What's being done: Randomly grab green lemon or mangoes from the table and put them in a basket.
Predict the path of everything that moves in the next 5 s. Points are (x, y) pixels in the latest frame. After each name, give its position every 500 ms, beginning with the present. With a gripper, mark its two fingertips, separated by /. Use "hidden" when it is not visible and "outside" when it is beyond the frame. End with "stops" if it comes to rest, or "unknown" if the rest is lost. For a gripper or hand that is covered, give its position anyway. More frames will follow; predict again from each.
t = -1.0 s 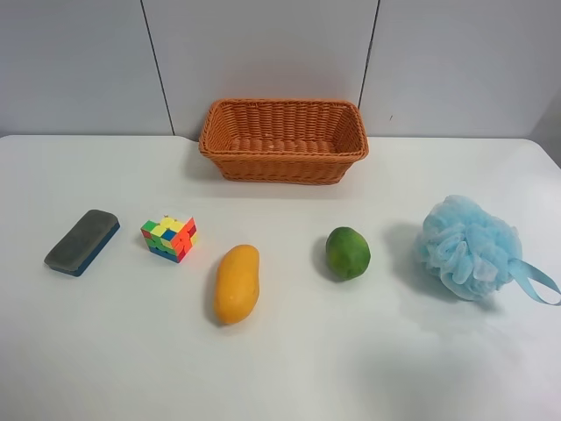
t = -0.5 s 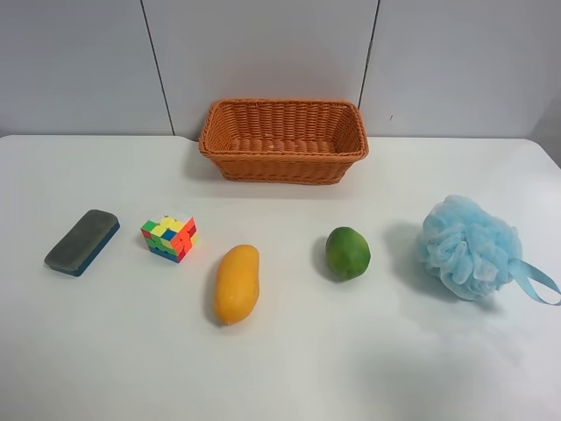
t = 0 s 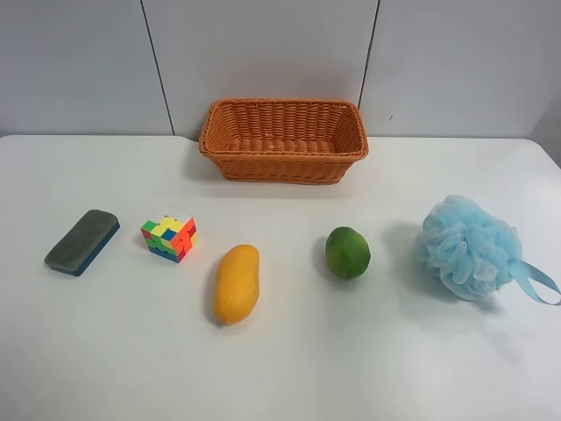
green lemon: (348, 253) (348, 253) (348, 253) (348, 253) (347, 254) (348, 243) (346, 168) (350, 109) (325, 111) (311, 127) (308, 134)
black robot gripper: outside (410, 212)/(453, 202) (338, 274)/(392, 233) (322, 282)/(374, 247) (327, 279)/(365, 252) (327, 267)/(367, 239) (321, 195)/(371, 167) (321, 130)/(374, 109) (303, 124)/(345, 112) (291, 139)/(329, 128) (286, 146)/(331, 134)

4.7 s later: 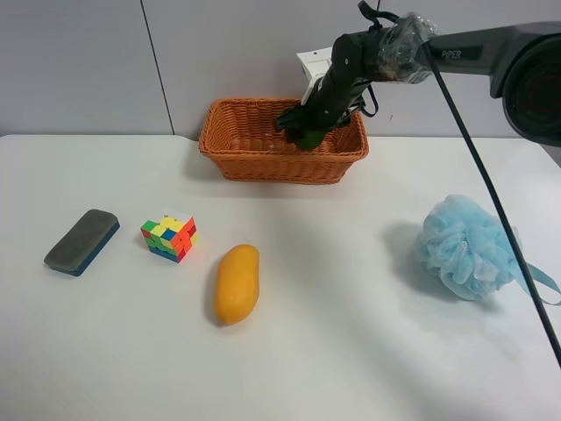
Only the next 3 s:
green lemon: (309, 132) (308, 135) (323, 141) (330, 143) stops
black robot gripper: (289, 143)/(326, 132) (285, 146)/(337, 134) (319, 93)/(382, 79) (382, 70)/(461, 51) (498, 195)/(538, 181) outside outside

